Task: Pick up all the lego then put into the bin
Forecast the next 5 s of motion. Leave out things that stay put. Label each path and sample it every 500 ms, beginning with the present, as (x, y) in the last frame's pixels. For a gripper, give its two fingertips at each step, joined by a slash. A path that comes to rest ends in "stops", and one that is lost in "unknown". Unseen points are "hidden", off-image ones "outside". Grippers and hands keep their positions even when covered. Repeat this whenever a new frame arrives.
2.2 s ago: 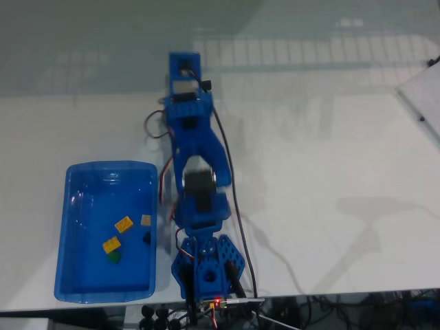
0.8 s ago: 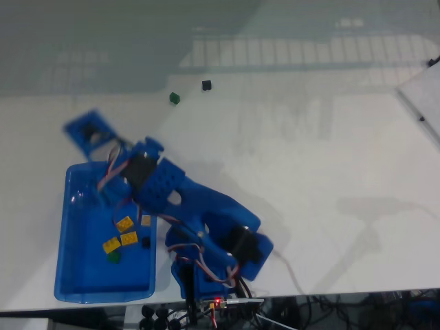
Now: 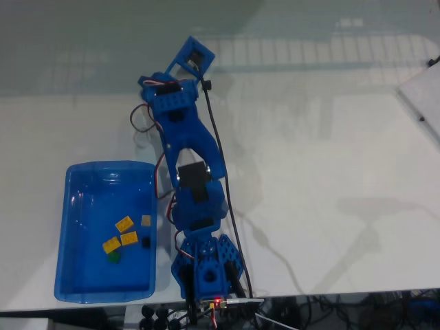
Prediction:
gripper: (171, 98)/(147, 79) (180, 96)/(161, 78) (183, 102)/(167, 86) (183, 104)/(169, 90) (183, 104)/(171, 92) (183, 103)/(175, 96) (183, 103)/(180, 100) (162, 85)/(158, 82) (101, 171)/(95, 172) (114, 201)/(86, 217) (152, 114)/(125, 100)

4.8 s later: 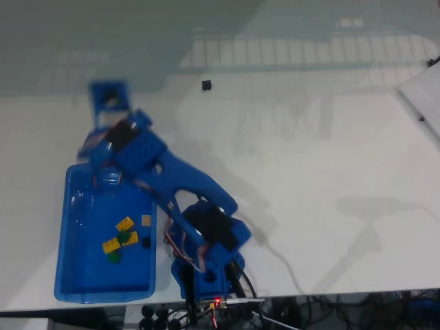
black lego brick: (206, 85) hidden hidden hidden hidden hidden hidden hidden hidden hidden (134, 266)
gripper: (119, 152)/(86, 152) (187, 100)/(165, 83) (206, 91)/(184, 75) (223, 82)/(200, 71) (227, 82)/(202, 77) (224, 85)/(201, 82) (221, 83)/(215, 82) (218, 78)/(214, 78) (139, 99)/(133, 99) (119, 210)/(114, 213) (120, 218)/(93, 236)

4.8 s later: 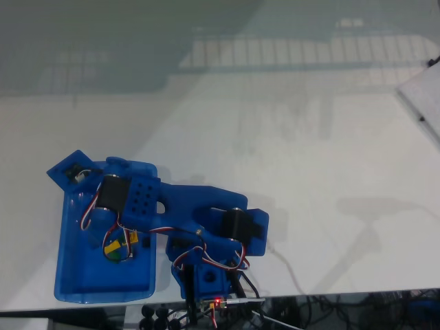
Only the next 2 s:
gripper: (118, 222)/(98, 237) (128, 180)/(98, 192) (205, 137)/(203, 137) (227, 163)/(227, 163) (227, 176)/(227, 176)

